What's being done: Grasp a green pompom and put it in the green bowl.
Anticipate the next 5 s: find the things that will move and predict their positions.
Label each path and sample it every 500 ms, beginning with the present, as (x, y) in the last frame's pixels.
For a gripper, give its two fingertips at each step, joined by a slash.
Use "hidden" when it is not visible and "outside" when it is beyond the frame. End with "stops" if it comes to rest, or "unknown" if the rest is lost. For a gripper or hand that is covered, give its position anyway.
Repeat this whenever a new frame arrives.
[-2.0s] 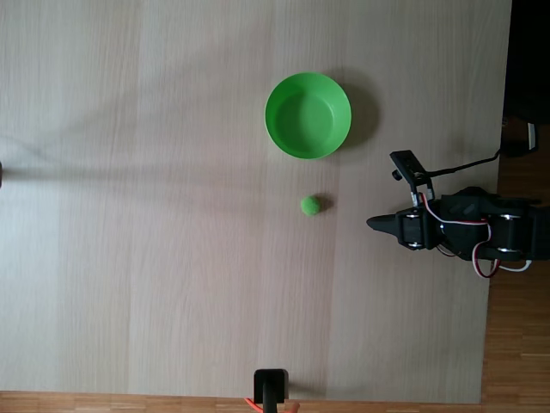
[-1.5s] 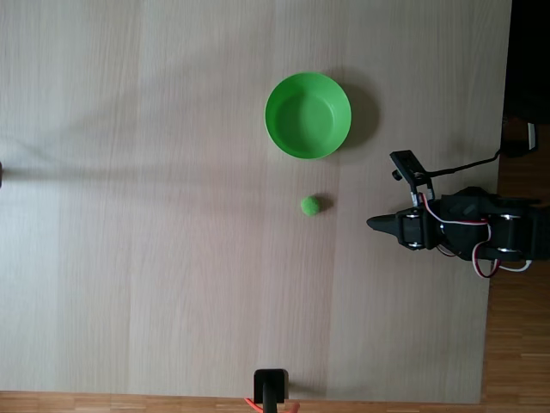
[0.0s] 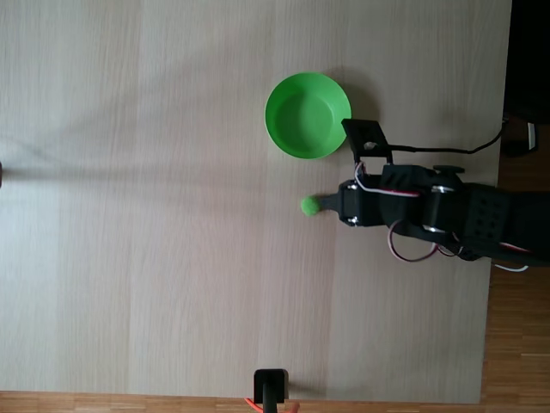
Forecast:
green pompom: (310, 206) (310, 206) (310, 206) (310, 206) (310, 206) hidden hidden hidden hidden hidden (315, 136)
gripper: (335, 197)/(320, 197) (337, 202)/(303, 204) (329, 204)/(294, 206) (328, 203)/(293, 206) (330, 204)/(294, 206) (332, 204)/(298, 206) (332, 204)/(317, 205) (328, 203)/(326, 203) (320, 129)/(317, 128) (332, 106)/(315, 101) (330, 120)/(289, 115)

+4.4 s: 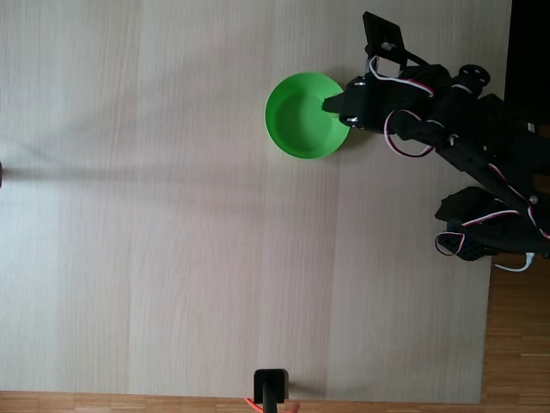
gripper: (333, 104)/(325, 101) (331, 110)/(288, 101) (348, 189)/(331, 196) (370, 202)/(370, 202) (368, 222)/(368, 222) (368, 224)/(368, 224) stops

